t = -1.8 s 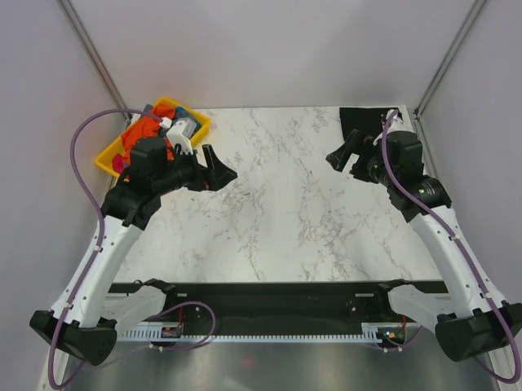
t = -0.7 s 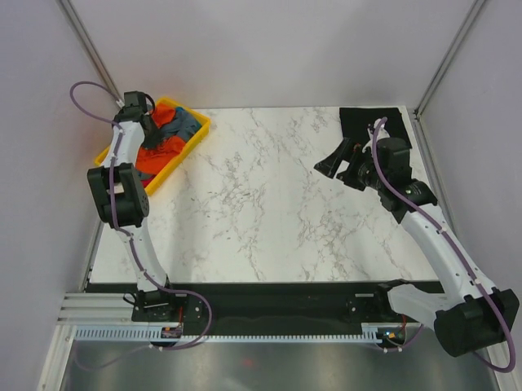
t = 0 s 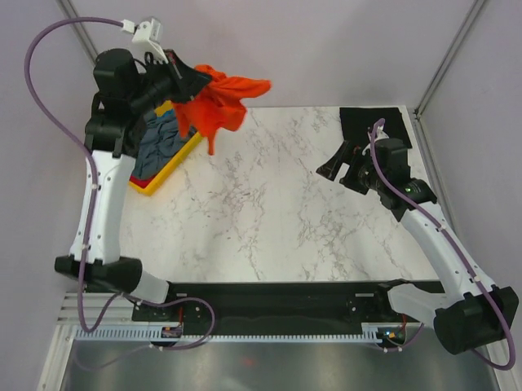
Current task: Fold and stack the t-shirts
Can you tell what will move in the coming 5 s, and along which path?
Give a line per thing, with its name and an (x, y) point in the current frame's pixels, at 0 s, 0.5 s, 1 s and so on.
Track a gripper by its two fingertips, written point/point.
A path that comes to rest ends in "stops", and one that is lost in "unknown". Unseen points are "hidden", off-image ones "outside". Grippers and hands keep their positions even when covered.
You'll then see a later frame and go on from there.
orange t-shirt: (214, 103) (256, 199) (265, 219) (266, 215) (272, 209) (280, 204) stops
robot's left gripper: (209, 77)/(209, 77) (224, 214)/(235, 212) (225, 222)/(238, 220) (232, 236)/(232, 236) (228, 179)/(228, 179) (233, 178)/(233, 178) (221, 185)/(230, 184) (231, 229)/(242, 228) (238, 204)/(246, 203) (232, 198)/(239, 197) (233, 225)/(245, 223)
robot's right gripper: (319, 170)/(339, 180) (321, 195)/(343, 205) (325, 219)/(342, 228) (334, 220)/(334, 220) (377, 165)/(377, 165) (363, 181)/(363, 181) (356, 186)/(366, 191) (345, 189)/(354, 194) (343, 193)/(353, 197) (350, 205)/(358, 209) (353, 210)/(361, 214)

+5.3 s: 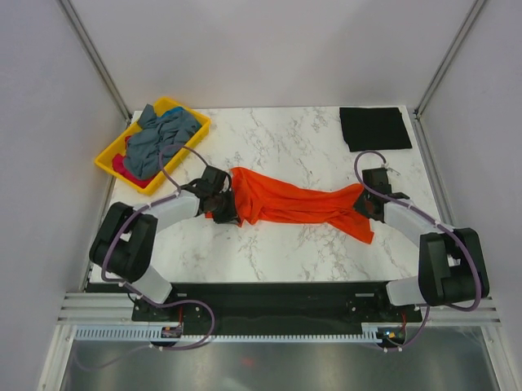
robot's left gripper: (240, 221)/(240, 221) (228, 188)/(228, 188) (229, 195)/(229, 195) (212, 195)/(221, 193) (227, 208)/(235, 206) (224, 201)/(231, 200) (223, 197)/(231, 195) (218, 200)/(227, 198) (223, 198)/(226, 198) (229, 185)/(229, 185) (229, 194)/(229, 194)
robot's right gripper: (360, 209)/(360, 209) (379, 181)/(379, 181) (373, 190)/(373, 190) stops

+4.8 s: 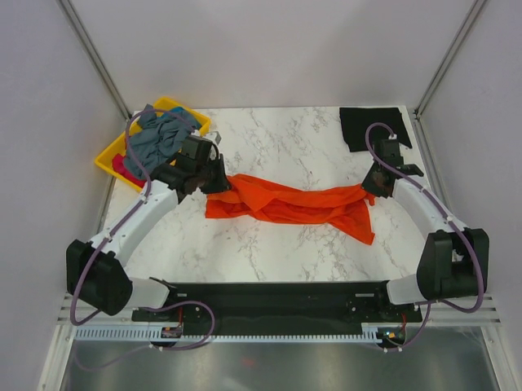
orange t-shirt: (292, 204) (293, 207) (282, 218) (279, 218) (282, 205) stops
robot's left gripper: (230, 187)/(230, 187) (229, 216)/(229, 216) (223, 246)/(229, 245) (226, 222)/(231, 221) (231, 199)/(237, 199) (206, 219)/(213, 217) (217, 219)/(224, 216) (217, 218)/(222, 216) (221, 217)/(221, 217) (218, 196)/(218, 196) (204, 197)/(204, 197)
robot's right gripper: (368, 190)/(368, 190) (375, 194)/(375, 194) (370, 224)/(370, 224) (365, 219)/(365, 219) (364, 217)/(364, 217) (364, 216)/(364, 216) (362, 214)/(362, 214) (362, 214)/(362, 214) (362, 214)/(362, 214) (365, 224)/(371, 228) (376, 224)/(382, 229)

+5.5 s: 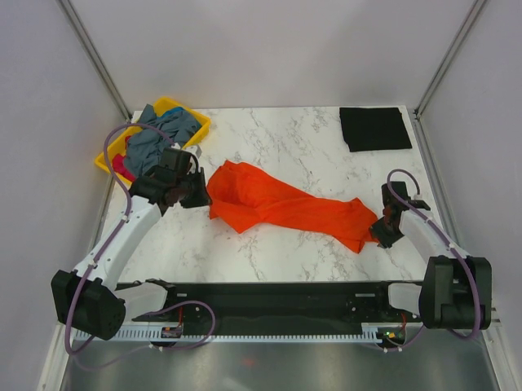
orange t-shirt: (285, 204) (289, 204) (302, 197) (293, 194) (291, 225) (294, 160) (282, 151) (290, 196) (298, 235) (294, 224) (295, 224)
robot's left gripper: (211, 201)/(211, 201) (212, 200)/(212, 200) (202, 138)/(202, 138) (143, 183)/(143, 183) (179, 102)/(179, 102) (194, 78)/(194, 78) (137, 110)/(137, 110) (142, 93)/(142, 93) (232, 134)/(232, 134) (239, 126)/(239, 126) (231, 148)/(231, 148)
robot's right gripper: (374, 239)/(379, 245) (379, 240)/(379, 240) (416, 150)/(416, 150) (472, 171)/(472, 171) (434, 131)/(434, 131) (426, 105)/(426, 105) (461, 128)/(461, 128) (462, 128)/(462, 128) (388, 167)/(388, 167) (375, 162)/(375, 162) (382, 161)/(382, 161)

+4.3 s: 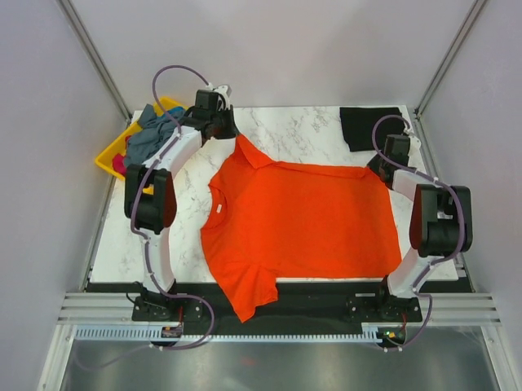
orange t-shirt: (294, 224) (294, 223) (295, 225) (296, 232) stops
robot's left gripper: (239, 134)/(239, 134) (233, 138)/(233, 138) (228, 150)/(228, 150) (222, 179)/(222, 179) (221, 204)/(221, 204) (226, 233)/(230, 231) (222, 172)/(230, 170) (220, 174)/(226, 173) (217, 173)/(217, 173) (209, 172)/(209, 172) (212, 169)/(216, 167)
robot's right gripper: (374, 164)/(374, 164) (382, 160)/(382, 160) (383, 162)/(383, 162) (384, 174)/(384, 174) (386, 183)/(386, 183) (385, 196)/(385, 196) (385, 196)/(385, 196) (385, 197)/(385, 197) (388, 198)/(388, 198) (391, 200)/(391, 200) (385, 200)/(385, 200)

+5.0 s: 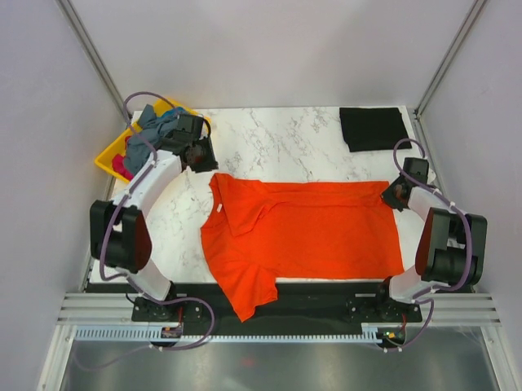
robot's left gripper: (212, 169)/(217, 167) (222, 217)/(230, 214) (227, 223)/(235, 219) (229, 223)/(236, 220) (230, 228)/(238, 225) (231, 229)/(237, 227) (234, 231)/(234, 231) (229, 220)/(229, 220) (228, 228)/(228, 228) (228, 246)/(233, 245) (209, 176)/(215, 174)
robot's right gripper: (385, 200)/(385, 200) (375, 185)/(380, 190) (295, 208)/(300, 212) (264, 213)/(268, 216) (259, 213)/(263, 216) (261, 215)/(261, 215) (262, 213)/(262, 213) (270, 214)/(270, 214) (271, 221)/(271, 221) (273, 228)/(273, 228) (293, 204)/(296, 206)

